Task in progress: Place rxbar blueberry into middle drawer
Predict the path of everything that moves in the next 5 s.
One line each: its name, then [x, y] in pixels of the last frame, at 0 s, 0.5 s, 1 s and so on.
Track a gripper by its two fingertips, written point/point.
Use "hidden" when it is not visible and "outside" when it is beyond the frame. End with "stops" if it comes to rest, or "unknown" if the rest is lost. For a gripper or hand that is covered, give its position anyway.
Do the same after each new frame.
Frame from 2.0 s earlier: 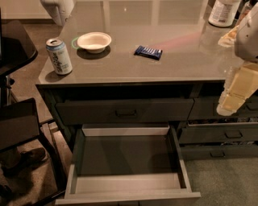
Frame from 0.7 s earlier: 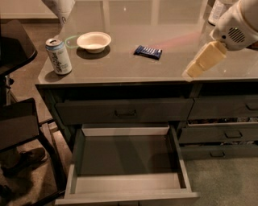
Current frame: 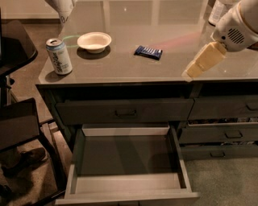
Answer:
robot gripper with yellow fingers: [186, 78]/[191, 70] [173, 67]/[178, 61] [158, 56]/[163, 51] [142, 49]/[148, 44] [135, 51]/[140, 45] [134, 54]/[140, 47] [138, 56]/[144, 49] [142, 56]/[147, 49] [145, 55]/[149, 49] [146, 54]/[149, 49] [147, 54]/[150, 49]

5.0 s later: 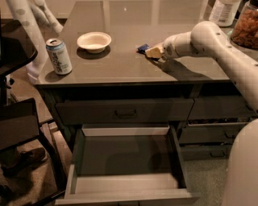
blue rxbar snack bar: [150, 52] [150, 53] [156, 51] [162, 50] [167, 54] [168, 61] [170, 67] [169, 86] [164, 108] [159, 130] [157, 138]
robot gripper with yellow fingers: [147, 54]/[150, 49] [148, 55]/[151, 50] [154, 53]/[156, 49] [161, 52]/[163, 48] [166, 56]/[168, 51] [167, 63]/[171, 57] [169, 70]/[173, 63] [169, 90]/[174, 80] [164, 112]/[169, 102] [159, 134]/[164, 124] [156, 143]/[161, 132]

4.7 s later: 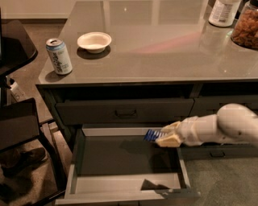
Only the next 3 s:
blue rxbar snack bar: [158, 137] [157, 138] [156, 140] [161, 125] [166, 171] [164, 173] [164, 173]
robot gripper with yellow fingers: [157, 142]/[162, 131] [155, 143]/[161, 133] [154, 144]/[159, 134] [160, 116]/[171, 98] [169, 119]/[191, 82] [166, 116]/[177, 96] [172, 106]/[173, 103]

